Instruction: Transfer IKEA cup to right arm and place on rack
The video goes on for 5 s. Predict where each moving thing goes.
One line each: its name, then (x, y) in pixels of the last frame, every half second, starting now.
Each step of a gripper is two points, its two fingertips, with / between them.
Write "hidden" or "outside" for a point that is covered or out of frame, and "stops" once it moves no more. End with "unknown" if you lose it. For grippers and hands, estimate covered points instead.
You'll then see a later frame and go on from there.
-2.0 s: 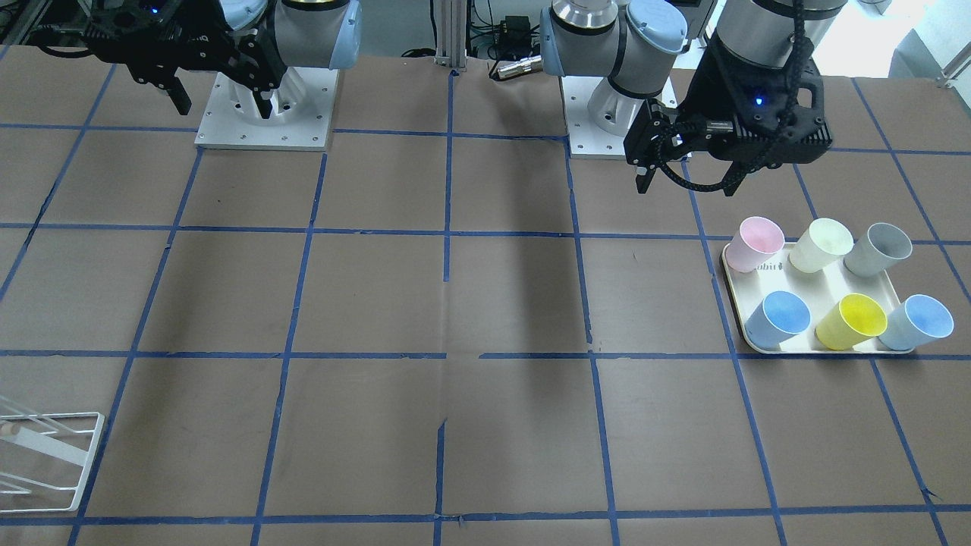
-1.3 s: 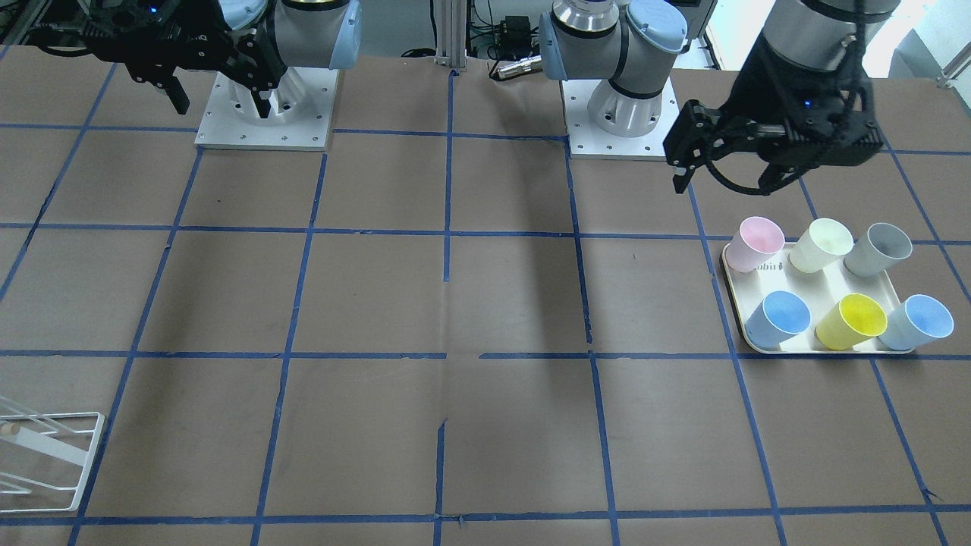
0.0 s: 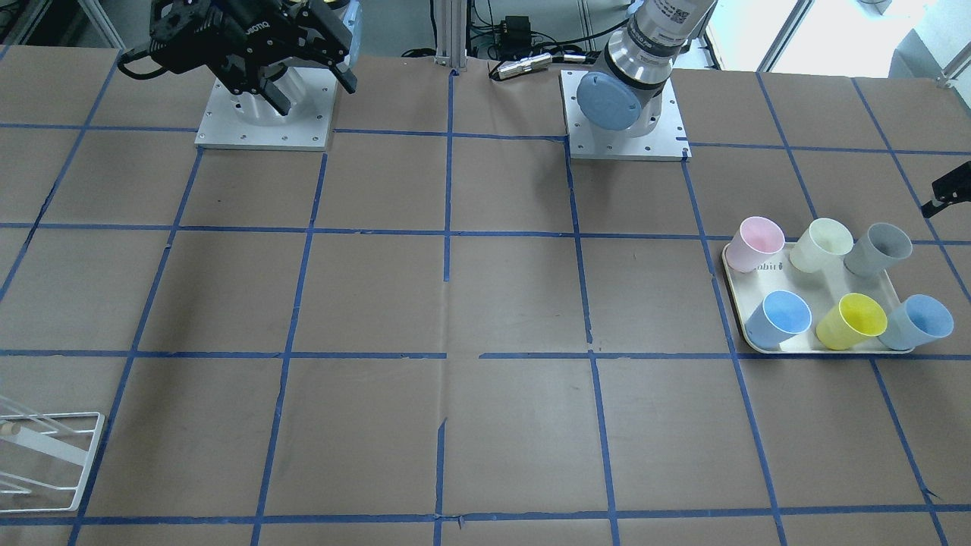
grey plastic cup: (878, 249) (878, 249) (878, 249) (878, 249) (878, 248) (878, 246) (877, 245) (892, 229) (920, 201) (916, 179) (824, 172)
robot's left gripper: outside/(926, 214) (960, 241)/(914, 227) (935, 255)/(892, 242) (930, 255)/(886, 245) (920, 252)/(885, 245) (906, 250)/(888, 246) (901, 247)/(896, 246) (903, 242)/(902, 241) (943, 211)/(942, 211) (969, 179)/(969, 179) (850, 189)/(850, 188)
robot's right gripper: (348, 95)/(288, 115) (379, 72)/(331, 106) (373, 56)/(343, 106) (381, 49)/(368, 111) (361, 55)/(360, 122) (362, 51)/(365, 117) (361, 47)/(366, 114) (364, 47)/(372, 108) (363, 41)/(374, 102) (368, 30)/(377, 95) (369, 32)/(378, 97)

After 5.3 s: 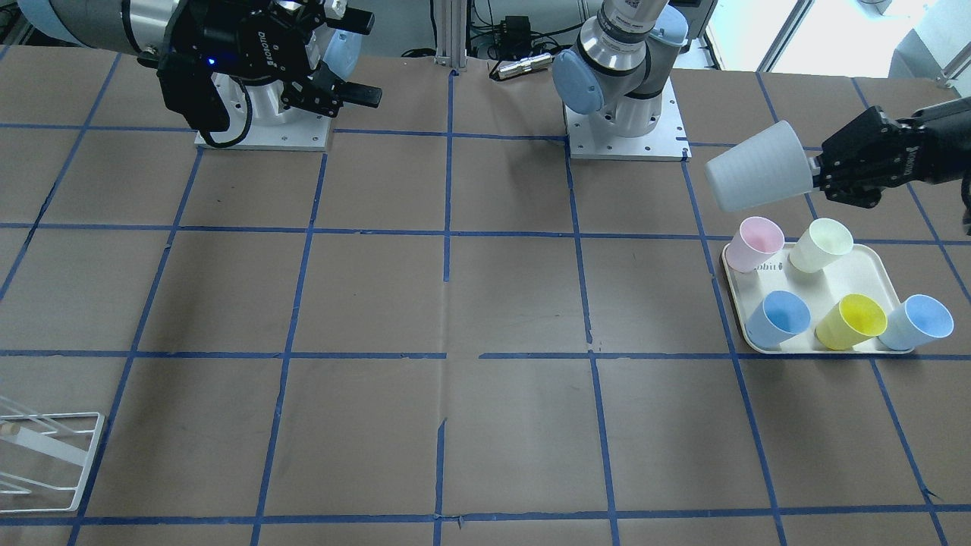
grey plastic cup: (760, 167) (617, 152) (539, 124) (470, 95) (443, 82) (442, 79) (441, 79) (439, 79) (430, 81) (359, 102) (288, 122)
robot's left gripper: (771, 185)/(771, 183) (629, 175)/(629, 173) (524, 121)/(524, 120) (473, 106)/(473, 105) (464, 102)/(464, 101) (463, 101)/(463, 99) (463, 99)/(463, 97) (463, 99)/(463, 98) (466, 110)/(464, 85) (530, 142)/(538, 92) (591, 161)/(597, 117)
robot's right gripper: (370, 34)/(379, 99) (369, 47)/(380, 107) (367, 70)/(379, 123) (375, 65)/(387, 117) (382, 59)/(397, 109) (400, 55)/(411, 102) (409, 54)/(419, 94) (416, 60)/(423, 90) (412, 61)/(419, 90) (359, 74)/(368, 104) (301, 89)/(297, 114)

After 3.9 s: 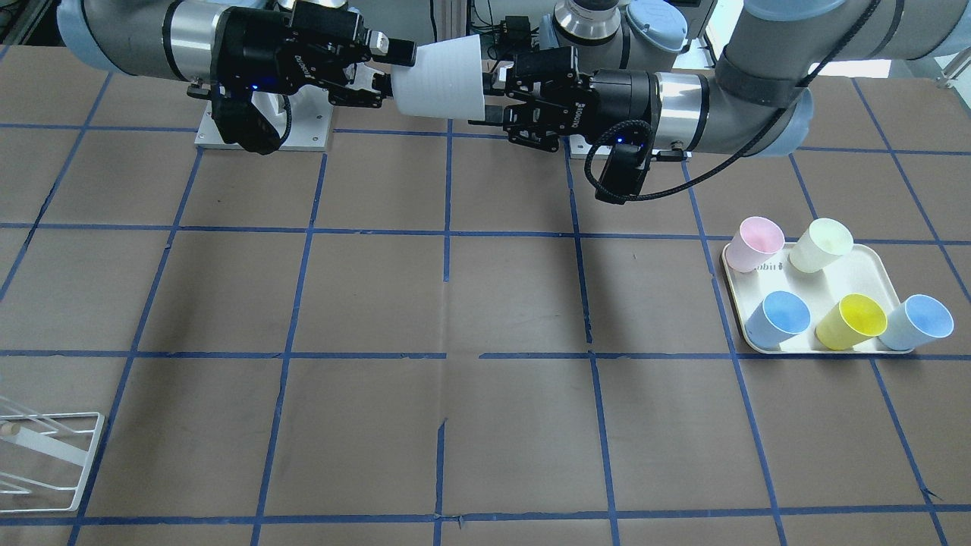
grey plastic cup: (439, 79) (367, 99) (296, 120) (225, 141) (128, 199) (28, 261) (14, 297) (7, 331) (1, 362) (5, 372) (10, 379)
robot's left gripper: (464, 107)/(464, 88) (519, 141)/(525, 90) (587, 157)/(595, 111) (626, 212)/(609, 187) (648, 278)/(603, 273) (684, 271)/(615, 272) (691, 220)/(614, 220) (705, 186)/(629, 189) (706, 191)/(632, 193) (717, 195)/(644, 194) (724, 193)/(650, 190)
robot's right gripper: (413, 61)/(420, 90) (367, 70)/(376, 101) (308, 88)/(306, 114) (234, 117)/(205, 133) (127, 160)/(78, 165) (34, 224)/outside (0, 277)/outside outside outside outside (11, 356)/outside

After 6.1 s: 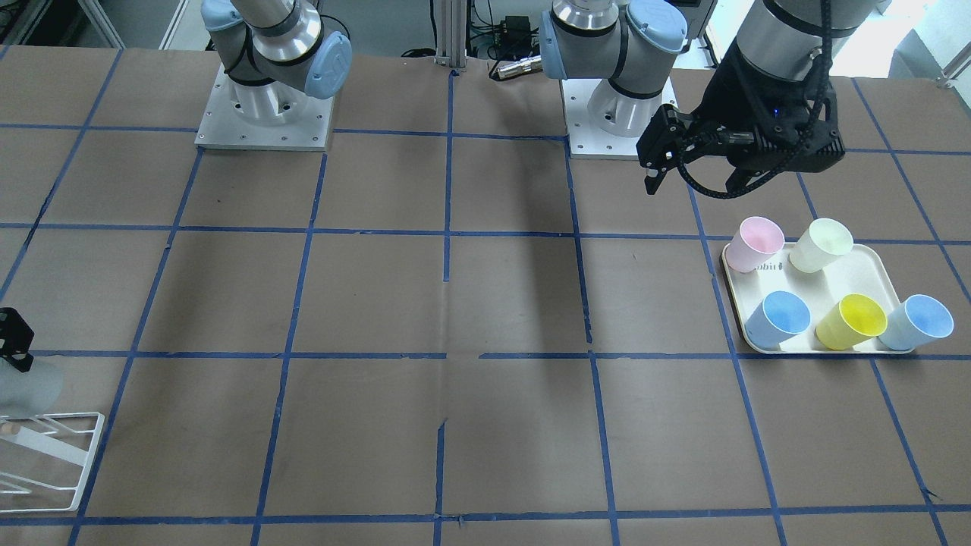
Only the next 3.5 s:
robot's right gripper: (32, 365)/outside (34, 359)/outside (40, 297)/outside (105, 204)/(33, 202) (207, 162)/(136, 154) (251, 138)/(180, 130) (263, 139)/(194, 132) (266, 136)/(197, 129)

